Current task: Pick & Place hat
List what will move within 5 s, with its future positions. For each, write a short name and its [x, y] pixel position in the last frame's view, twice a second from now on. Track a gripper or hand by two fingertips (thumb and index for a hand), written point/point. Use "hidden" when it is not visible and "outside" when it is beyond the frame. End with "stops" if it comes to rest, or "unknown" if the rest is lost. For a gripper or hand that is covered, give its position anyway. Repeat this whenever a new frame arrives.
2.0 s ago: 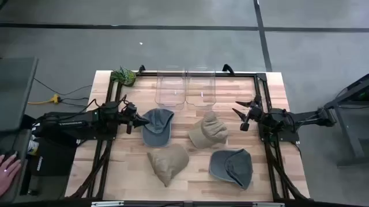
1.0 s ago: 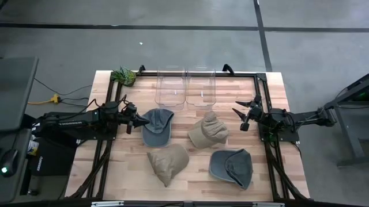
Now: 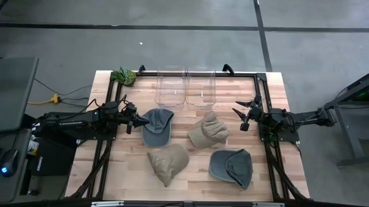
robot's right gripper: [232, 108]/[235, 102] [232, 108]/[235, 102] [232, 108]/[235, 102] [232, 108]/[235, 102] [232, 108]/[235, 102] [233, 108]/[235, 103] [235, 114]/[236, 109] [238, 112]/[238, 108] [239, 126]/[237, 122] [245, 141]/[241, 136] [249, 153]/[246, 147]

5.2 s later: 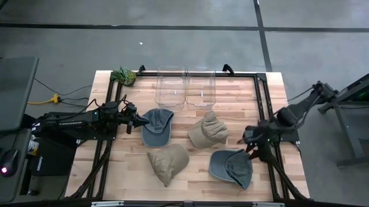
blue denim cap: [232, 167] [232, 167] [232, 167] [232, 167] [232, 167] [231, 165] [232, 164] [233, 163] [236, 157] [235, 141] [227, 120]
robot's right gripper: [249, 160]/[247, 154] [245, 172]/[246, 164] [237, 181]/[240, 173] [236, 185]/[239, 177] [232, 187]/[235, 179] [231, 182]/[234, 173] [234, 181]/[236, 176] [235, 179]/[236, 178] [241, 172]/[241, 172] [244, 154]/[244, 154] [239, 130]/[239, 130]

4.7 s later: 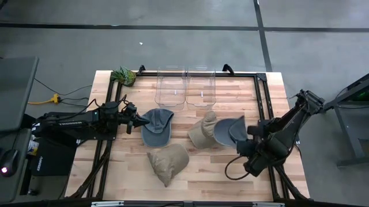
blue denim cap: [232, 133] [224, 112] [220, 104] [217, 99] [215, 95] [216, 99] [216, 99] [216, 98] [214, 96] [208, 89] [201, 82]
robot's right gripper: [244, 145]/[244, 145] [237, 119]/[237, 119] [234, 103]/[234, 103] [232, 97]/[231, 96] [229, 99]/[228, 99] [230, 100]/[230, 99] [230, 100]/[230, 100] [230, 99]/[230, 99] [226, 91]/[225, 91] [216, 80]/[216, 80] [212, 78]/[212, 78]

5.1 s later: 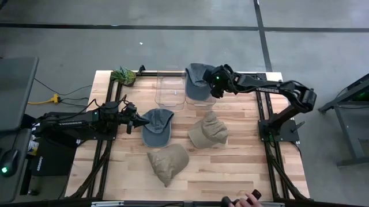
blue denim cap: [200, 81] [201, 86] [201, 89] stops
hand on the right: [229, 204]/[246, 193] [228, 202]/[248, 192] [229, 202]/[250, 193] [233, 203]/[252, 198] [239, 204]/[256, 203] outside outside outside outside outside outside
robot's right gripper: [211, 79]/[211, 79] [211, 80]/[209, 79] [211, 81]/[209, 79] [209, 82]/[208, 79] [213, 83]/[212, 80] [220, 87]/[219, 83] [224, 85]/[224, 81] [219, 85]/[221, 84] [215, 89]/[217, 89] [216, 106]/[218, 104] [219, 130]/[219, 126]

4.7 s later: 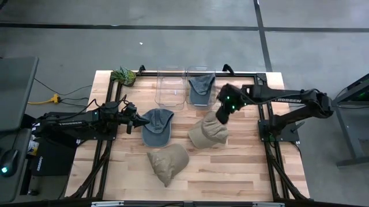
robot's right gripper: [216, 115]/[217, 113] [223, 135]/[222, 131] [224, 141]/[223, 136] [217, 139]/[215, 129] [208, 143]/[206, 133] [212, 139]/[211, 129] [215, 135]/[214, 125] [214, 133]/[212, 123] [212, 133]/[210, 124] [212, 134]/[210, 126] [211, 131]/[211, 127]

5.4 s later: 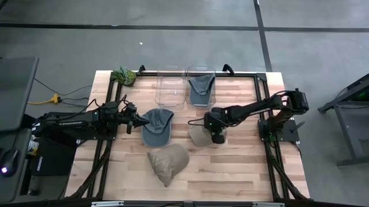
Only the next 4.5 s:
beige cap: [208, 130] [206, 130] [204, 126] [202, 121] [202, 120] [201, 118] [198, 116] [190, 113] [189, 103] [190, 98]
robot's left gripper: [149, 123]/[149, 123] [149, 123]/[149, 123] [149, 123]/[149, 123] [149, 123]/[149, 123] [149, 122]/[149, 122] [150, 120]/[150, 120] [150, 117]/[150, 117] [149, 109]/[148, 110] [152, 104]/[150, 105] [170, 101]/[167, 102]
robot's right gripper: [211, 129]/[211, 129] [209, 130]/[209, 130] [210, 123]/[210, 123] [208, 119]/[208, 119] [209, 119]/[209, 119] [209, 117]/[209, 117] [206, 115]/[206, 115] [198, 112]/[198, 112] [196, 102]/[196, 102] [196, 99]/[196, 99]

